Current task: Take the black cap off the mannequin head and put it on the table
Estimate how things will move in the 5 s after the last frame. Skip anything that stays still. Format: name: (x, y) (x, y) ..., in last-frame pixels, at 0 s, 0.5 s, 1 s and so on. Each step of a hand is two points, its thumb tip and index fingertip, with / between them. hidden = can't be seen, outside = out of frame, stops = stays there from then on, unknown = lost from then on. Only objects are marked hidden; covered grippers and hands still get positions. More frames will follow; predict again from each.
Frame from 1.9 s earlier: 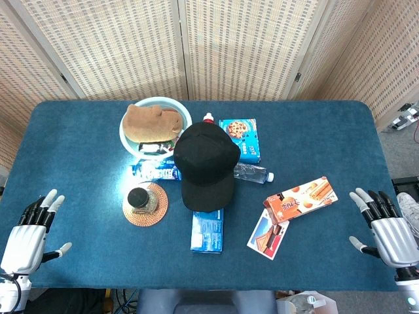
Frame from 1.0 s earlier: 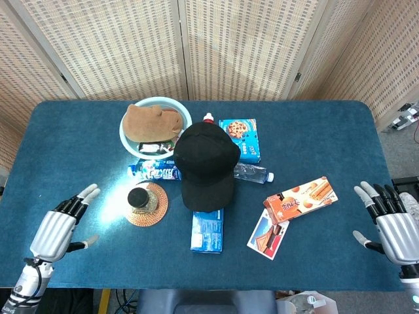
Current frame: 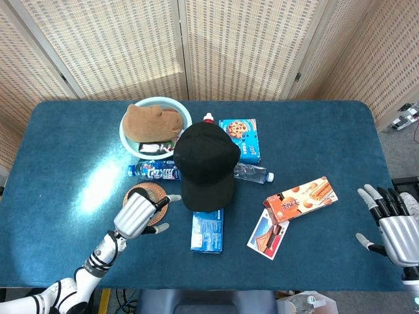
black baseball cap: (207, 164) (207, 164) (207, 164) (207, 164) (207, 163) (207, 156) (206, 156) (207, 156) (209, 150) (202, 137) (191, 127)
left robot hand: (168, 225)/(180, 197) (177, 219)/(186, 193) (182, 213)/(188, 189) (187, 210)/(191, 188) (189, 207)/(191, 187) (186, 197)/(187, 183) (180, 191)/(181, 179) (178, 187)/(179, 176) (182, 178)/(182, 168) (191, 157)/(185, 151) (189, 132)/(180, 131)
right robot hand: (357, 234)/(359, 190) (361, 236)/(364, 191) (364, 236)/(367, 191) (365, 237)/(368, 191) (365, 237)/(369, 192) (365, 237)/(369, 192) (365, 237)/(368, 192) (363, 236)/(366, 191) (363, 236)/(365, 191) (364, 237)/(367, 191) (365, 237)/(369, 192)

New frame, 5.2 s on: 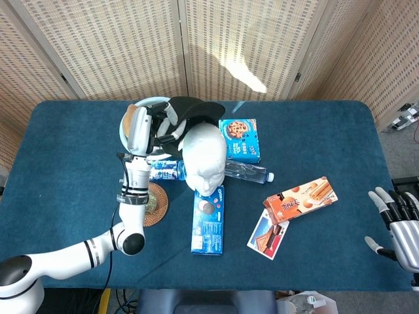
black baseball cap: (186, 124) (165, 113) (131, 109) (99, 117) (82, 133) (85, 151) (89, 165) (86, 169) (84, 173) (84, 180) (88, 183)
left robot hand: (185, 122)/(175, 123) (156, 101)/(145, 103) (113, 96)/(102, 100) (83, 105)/(73, 110) (68, 121)/(57, 126) (75, 140)/(66, 143) (86, 161)/(77, 163) (82, 182)/(74, 183) (74, 202)/(69, 199) (72, 219)/(78, 201) (76, 230)/(88, 193)
right robot hand: (365, 237)/(370, 192) (364, 237)/(367, 192) (362, 236)/(365, 191) (361, 235)/(363, 190) stops

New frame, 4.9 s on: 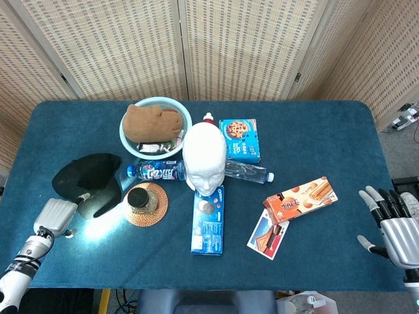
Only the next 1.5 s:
left robot hand: (76, 231)/(89, 195) (77, 226)/(86, 183) (66, 220)/(61, 174) (62, 230)/(52, 183)
right robot hand: (358, 236)/(360, 191) (361, 237)/(364, 192) (357, 235)/(357, 191) (348, 234)/(344, 191)

